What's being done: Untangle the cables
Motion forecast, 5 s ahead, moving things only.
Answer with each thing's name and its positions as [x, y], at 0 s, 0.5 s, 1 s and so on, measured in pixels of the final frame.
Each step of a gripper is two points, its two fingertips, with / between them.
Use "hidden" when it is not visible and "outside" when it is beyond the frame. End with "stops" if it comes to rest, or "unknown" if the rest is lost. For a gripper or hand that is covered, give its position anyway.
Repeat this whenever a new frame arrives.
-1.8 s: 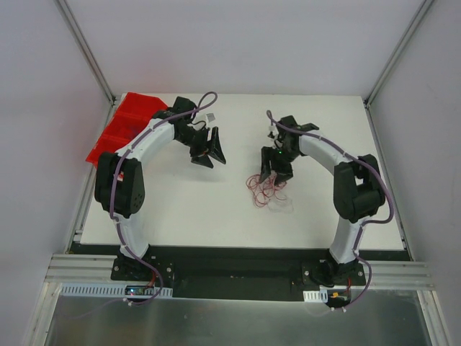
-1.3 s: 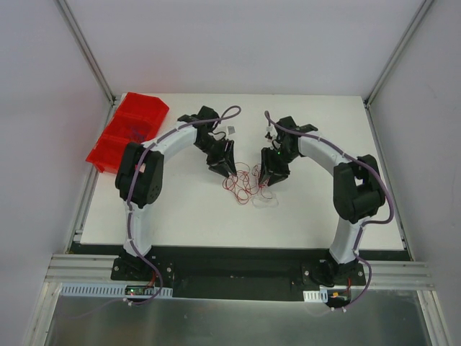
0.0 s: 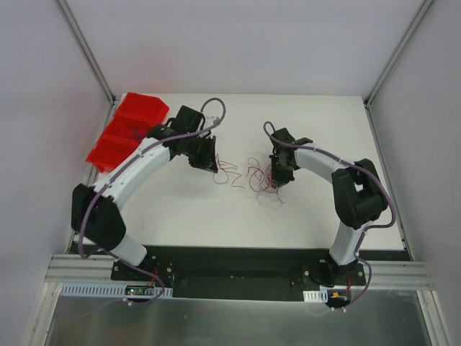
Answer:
red cable: [226, 172] hidden hidden hidden hidden hidden [115, 155] stops
red cable: [261, 179] [281, 183] [290, 186] [290, 189] [289, 190] [288, 190] [288, 190] [273, 191] [259, 192] [260, 194] [251, 184]
red cable: [272, 180] [295, 187] [305, 188] [304, 190] [303, 190] [303, 190] [303, 190] [298, 188] [294, 186] stops
white cable: [270, 198] [284, 198] [295, 201] [295, 202] [294, 203] [294, 203] [294, 203] [284, 199] [275, 197] stops
white cable: [261, 192] [268, 192] [278, 194] [280, 198] [280, 198] [279, 198] [279, 198] [266, 196] [254, 195] stops
white cable: [264, 194] [271, 194] [281, 197] [283, 200] [283, 200] [282, 200] [282, 200] [269, 198] [258, 197] stops
robot's left gripper: [216, 171]/[217, 171] [172, 112]/[173, 112] [146, 105]/[147, 104] [135, 96]/[136, 96] [130, 110]/[130, 109] [119, 141]/[119, 140] [122, 159]/[123, 157] [129, 150]/[141, 140] [225, 180]/[238, 178] [240, 179]/[249, 176] [244, 180]/[245, 180]
robot's right gripper: [275, 186]/[275, 186] [303, 192]/[303, 192] [297, 188]/[297, 188] [299, 194]/[299, 194] [298, 195]/[298, 195] [296, 195]/[296, 195] [296, 195]/[296, 195] [283, 193]/[283, 193] [255, 187]/[255, 187] [262, 194]/[262, 194] [266, 192]/[266, 192]

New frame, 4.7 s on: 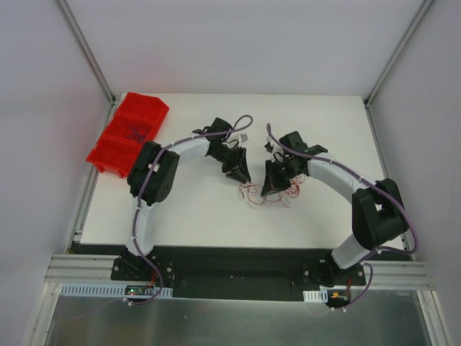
red cable: [260, 195] [244, 175] [161, 133] [168, 152] [187, 170] [194, 166] [193, 166] [194, 164] [194, 164] [172, 153] [149, 147]
red cable: [294, 186] [290, 188] [280, 174] stops
white cable: [274, 200] [279, 196] [316, 197] [303, 197] [286, 197] [282, 199] [280, 199] [279, 200] stops
white cable: [256, 198] [258, 195] [256, 167] stops
white cable: [260, 200] [260, 198] [258, 169] stops
robot's left gripper: [247, 181]/[251, 180] [218, 147]/[218, 147] [153, 100]/[154, 100] [172, 124]/[173, 123] [187, 156]/[190, 156] [190, 165]/[211, 166] [187, 161]/[209, 166] [179, 148]/[202, 156] [185, 154]/[206, 158] [194, 160]/[195, 160] [136, 138]/[137, 137]
robot's right gripper: [262, 195]/[262, 195] [290, 194]/[290, 194] [333, 198]/[333, 198] [314, 186]/[314, 186] [310, 186]/[310, 186] [307, 187]/[307, 187] [305, 188]/[305, 188] [305, 188]/[305, 188] [304, 188]/[304, 188] [303, 189]/[303, 189] [300, 188]/[300, 188]

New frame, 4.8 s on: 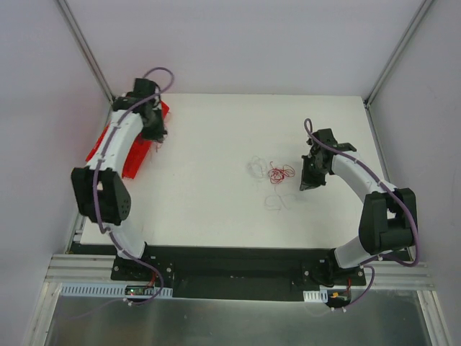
red cable: [156, 146] [136, 150] [137, 153] [126, 154] [117, 155] stops
white cable: [277, 200] [275, 200] [274, 200] [273, 201] [272, 202] [272, 202] [272, 202] [243, 199] stops
robot's left gripper: [161, 141]/[162, 141] [133, 138]/[133, 137] [130, 142]/[130, 141] [114, 141]/[114, 140] [114, 154]/[114, 153] [109, 163]/[115, 153] [119, 155]/[131, 138] [224, 151]/[237, 150] [225, 165]/[233, 164] [226, 183]/[239, 184] [230, 187]/[246, 195]
robot's right gripper: [301, 188]/[301, 188] [297, 186]/[297, 186] [297, 188]/[297, 188] [298, 188]/[298, 188] [299, 188]/[299, 188] [297, 188]/[297, 188] [295, 182]/[295, 182] [257, 173]/[257, 173] [242, 175]/[246, 176] [267, 173]/[279, 178] [268, 165]/[278, 168]

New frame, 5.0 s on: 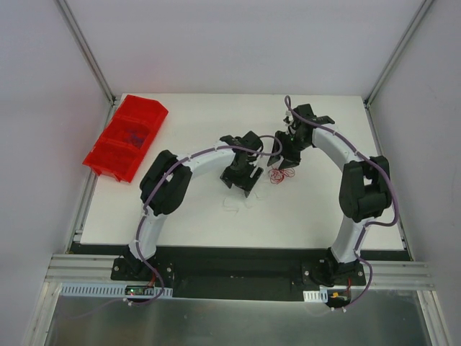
white cable: [240, 200] [241, 198] [189, 163] [152, 115] [154, 83] [147, 83] [142, 93] [138, 98] [139, 104] [143, 110] [146, 114]
robot's left gripper: [231, 187]/[246, 196] [227, 194]/[228, 194] [184, 160]/[185, 161] [147, 105]/[148, 105] [138, 70]/[139, 70] [126, 60]/[127, 59] [115, 70]/[116, 69] [105, 72]/[106, 72] [105, 86]/[106, 86] [124, 112]/[125, 112] [127, 114]/[128, 114]
robot's right gripper: [269, 165]/[279, 168] [272, 171]/[282, 174] [279, 173]/[289, 176] [282, 174]/[292, 177] [284, 178]/[294, 181] [284, 178]/[294, 181] [286, 181]/[296, 184] [286, 181]/[297, 184] stops

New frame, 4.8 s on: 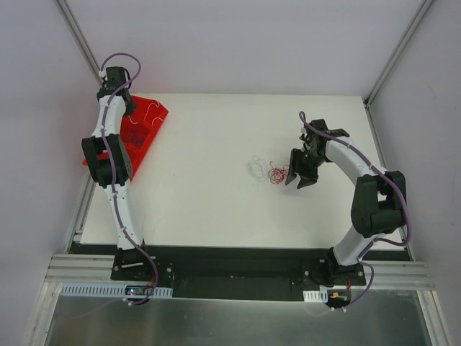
red cable: [280, 174] [280, 174] [280, 174] [278, 174] [276, 175] [264, 183] [253, 192] [270, 194] [291, 195] [276, 190] [276, 190]
white cable: [256, 167] [256, 167] [256, 167] [255, 168] [254, 169] [247, 173] [241, 175] [236, 172] [227, 170] [227, 166] [225, 159]
white cable: [258, 169] [258, 169] [258, 169] [257, 170] [256, 170] [249, 175] [243, 177] [239, 177] [233, 178] [230, 175] [236, 166]
robot's left gripper: [127, 114]/[128, 114] [126, 110]/[127, 110] [123, 111]/[125, 110] [118, 118]/[130, 112] [194, 150]/[211, 144] [224, 170]/[236, 166] [224, 173]/[235, 169] [234, 173]/[235, 173] [214, 161]/[214, 160] [218, 163]/[219, 162] [218, 158]/[219, 158]
robot's right gripper: [287, 184]/[297, 187] [288, 185]/[298, 188] [288, 185]/[299, 189] [286, 183]/[297, 186] [273, 164]/[289, 169] [254, 180]/[256, 180] [251, 192]/[251, 192] [252, 191]/[252, 191] [294, 195]/[304, 195] [256, 171]/[271, 172] [250, 173]/[258, 171]

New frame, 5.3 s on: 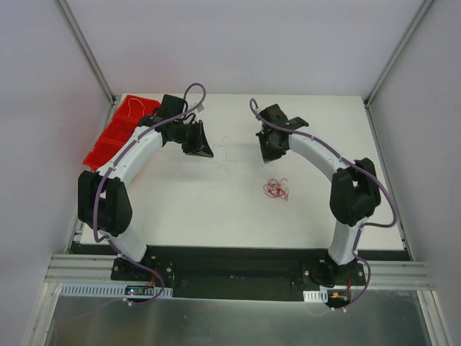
red cable: [276, 190] [286, 177] [304, 184] [299, 184] stops
white cable: [223, 153] [212, 156] [207, 162] [217, 160] [223, 164] [223, 166] [230, 179] [231, 176] [234, 172] [233, 169] [239, 170]
white cable: [241, 157] [297, 137] [306, 139] [288, 170] stops
robot's left gripper: [212, 155]/[213, 154] [203, 154]/[204, 154] [199, 159]/[200, 159] [209, 160]/[210, 160] [217, 159]/[218, 159] [219, 156]/[220, 156] [199, 161]/[209, 155] [225, 158]/[232, 163] [224, 154]/[236, 162] [213, 150]/[214, 150] [213, 153]/[222, 154]
robot's right gripper: [266, 160]/[266, 160] [311, 122]/[311, 122] [332, 103]/[332, 103] [276, 156]/[295, 154] [208, 177]/[221, 169] [217, 174]/[218, 173] [229, 176]/[229, 176] [235, 170]/[235, 170] [235, 167]/[235, 167] [237, 167]/[237, 167] [243, 169]/[243, 169]

